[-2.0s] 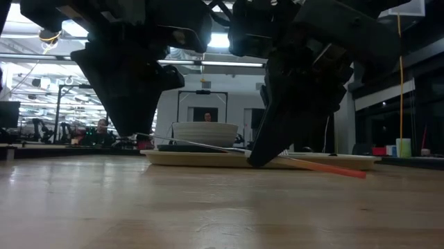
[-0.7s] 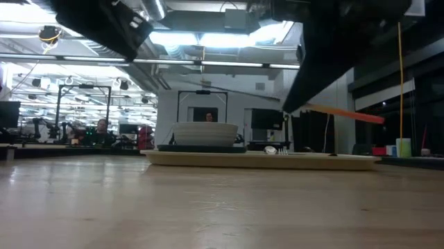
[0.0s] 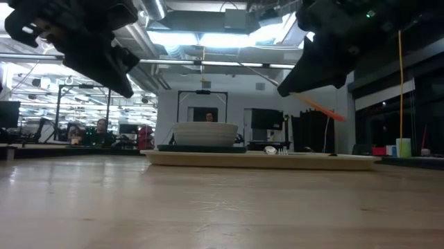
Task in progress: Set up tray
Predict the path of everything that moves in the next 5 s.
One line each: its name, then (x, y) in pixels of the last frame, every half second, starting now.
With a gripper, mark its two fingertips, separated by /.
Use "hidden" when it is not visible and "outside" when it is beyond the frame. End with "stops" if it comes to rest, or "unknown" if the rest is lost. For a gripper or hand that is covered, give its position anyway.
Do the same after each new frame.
knife with orange handle: (292, 92) (299, 89) (308, 80) (316, 72) (325, 63) (319, 91) (313, 118) hidden hidden hidden hidden
robot's left gripper: (129, 95)/(129, 95) (163, 67)/(163, 67) (163, 67)/(163, 67) (162, 70)/(161, 70) (157, 77)/(156, 77) stops
robot's right gripper: (280, 91)/(281, 93) (291, 90)/(293, 92) (296, 107)/(300, 108) (280, 70)/(283, 70) (305, 58)/(308, 58) (314, 100)/(318, 100) (306, 128)/(310, 129) (303, 142)/(307, 143) (302, 155)/(306, 155) (303, 159)/(307, 160) (302, 159)/(308, 160)

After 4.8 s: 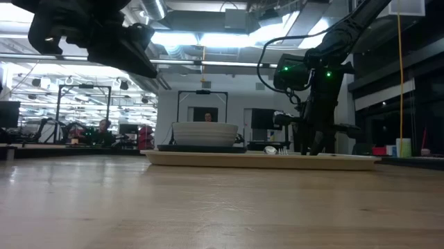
robot's left gripper: (154, 75)/(154, 75) (154, 75)/(154, 75) (154, 75)/(154, 75) (156, 74)/(155, 74) (163, 83)/(163, 83) (147, 63)/(147, 63) (128, 61)/(128, 61) (119, 52)/(119, 52) (120, 62)/(120, 62) (121, 63)/(121, 63) (124, 66)/(124, 66)
robot's right gripper: (302, 159)/(308, 160) (300, 157)/(306, 158) (303, 143)/(309, 143) (288, 77)/(291, 78) (275, 79)/(275, 79) (277, 79)/(277, 79) (277, 79)/(277, 79) (284, 42)/(284, 43) (320, 31)/(319, 31) (348, 36)/(347, 37) (365, 52)/(364, 53)

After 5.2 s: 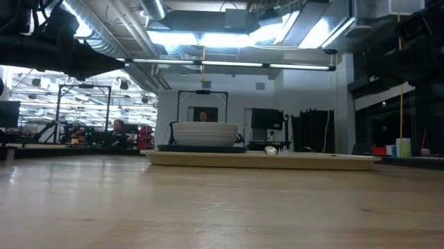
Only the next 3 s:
robot's right gripper: (366, 64)/(364, 64) (365, 64)/(364, 65) (374, 49)/(372, 50) (381, 46)/(379, 47) stops

